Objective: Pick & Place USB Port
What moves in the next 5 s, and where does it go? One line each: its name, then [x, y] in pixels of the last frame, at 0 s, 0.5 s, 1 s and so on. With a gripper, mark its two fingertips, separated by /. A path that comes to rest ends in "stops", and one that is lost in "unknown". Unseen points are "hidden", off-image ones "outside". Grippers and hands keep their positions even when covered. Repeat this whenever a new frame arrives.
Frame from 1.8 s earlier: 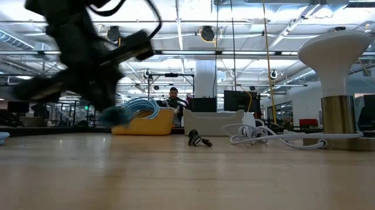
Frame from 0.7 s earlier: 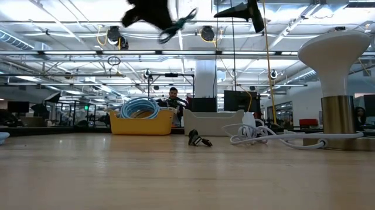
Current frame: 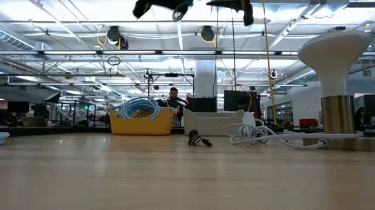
teal bundled USB cable: [183, 8] [192, 6] [205, 8] [215, 27] [219, 70] [220, 97] [218, 101] [216, 105] hidden hidden hidden
robot's left gripper: [186, 11]/[187, 11] [197, 7]/[197, 7] [195, 6]/[198, 1] [169, 27]/[179, 13] [169, 22]/[176, 10] [165, 23]/[171, 13] [162, 26]/[168, 16] [162, 26]/[168, 16] [158, 28]/[165, 19] [156, 85]/[165, 72] [180, 111]/[194, 99]
robot's right gripper: outside outside outside [207, 25]/[207, 25] [211, 81]/[211, 81] [207, 94]/[207, 94] [205, 97]/[205, 97] [207, 104]/[207, 103] [205, 103]/[208, 101] [218, 15]/[224, 23] outside

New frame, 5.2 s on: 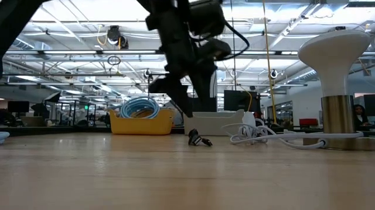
black bundled USB cable: [198, 139] [198, 139] [198, 76] hidden hidden hidden hidden [216, 38] [214, 83] [212, 102] [214, 108]
robot's left gripper: [189, 115]/[205, 107] [184, 141]/[201, 137] [205, 95]/[207, 94] outside outside outside outside [179, 9]/outside [171, 11]/outside [163, 10]/outside [164, 14]/[170, 4]
robot's right gripper: outside outside outside outside outside outside outside [200, 21]/[200, 21] [201, 85]/[201, 85] [206, 100]/[206, 100] [207, 101]/[207, 101]

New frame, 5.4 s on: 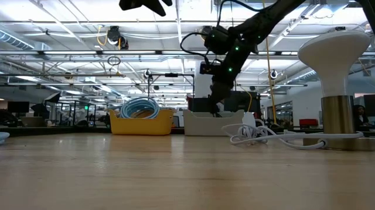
black bundled USB cable: [215, 112] [209, 112] [201, 116] [201, 116] [201, 116] [201, 116] [201, 116] [201, 116] [201, 117] [202, 120] hidden
robot's left gripper: [165, 14]/[170, 5] [164, 14]/[170, 5] [163, 15]/[168, 6] [163, 15]/[168, 6] [161, 16]/[167, 7] [161, 16]/[167, 7] [161, 16]/[167, 7] [161, 16]/[167, 7] [158, 18]/[163, 9] stops
robot's right gripper: [210, 107]/[211, 104] [203, 103]/[205, 99] [198, 99]/[201, 95] [202, 105]/[204, 103] [201, 103]/[201, 103] [205, 118]/[205, 118] [202, 116]/[202, 116] [202, 114]/[202, 114] [201, 113]/[201, 113] [202, 122]/[202, 122] [201, 120]/[201, 120]

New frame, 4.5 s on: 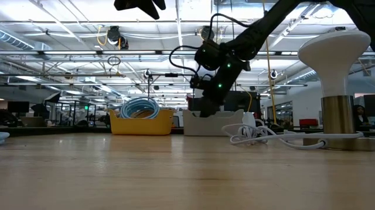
light blue coiled cable: [2, 138] [2, 138] [2, 138] [2, 138] [2, 138] [2, 138] [2, 138] hidden hidden [83, 38] [132, 9]
robot's left gripper: [158, 18]/[163, 9] [158, 17]/[163, 9] [158, 18]/[163, 9] [135, 28]/[139, 21] outside outside outside outside outside [91, 17]/[93, 16] outside
robot's right gripper: [202, 122]/[202, 122] [201, 120]/[201, 120] [200, 104]/[200, 104] [199, 31]/[199, 31] outside outside outside outside outside outside outside

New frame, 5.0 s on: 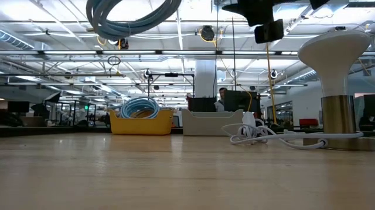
light blue coiled cable: [132, 9] [165, 6] [172, 8] [183, 8] [218, 7] [238, 8] [234, 9] [230, 7] [227, 3] [199, 7] [149, 32]
robot's left gripper: outside outside outside outside outside outside outside outside outside outside [141, 15]/[142, 14]

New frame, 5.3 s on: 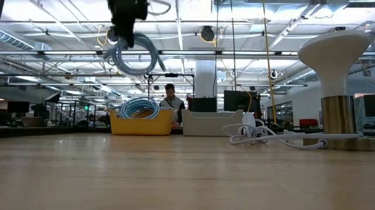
light blue coiled cable: [135, 54] [138, 77] [140, 92] [142, 93] [141, 101] [142, 101] [142, 101] [141, 106] stops
robot's left gripper: [132, 44]/[132, 43] [139, 73]/[139, 72] [135, 86]/[135, 85] [138, 83]/[138, 82] [137, 98]/[136, 98] [138, 99]/[138, 98] [135, 97]/[135, 96] [135, 106]/[135, 106] [134, 108]/[134, 107] [136, 104]/[136, 104] [136, 91]/[136, 91]

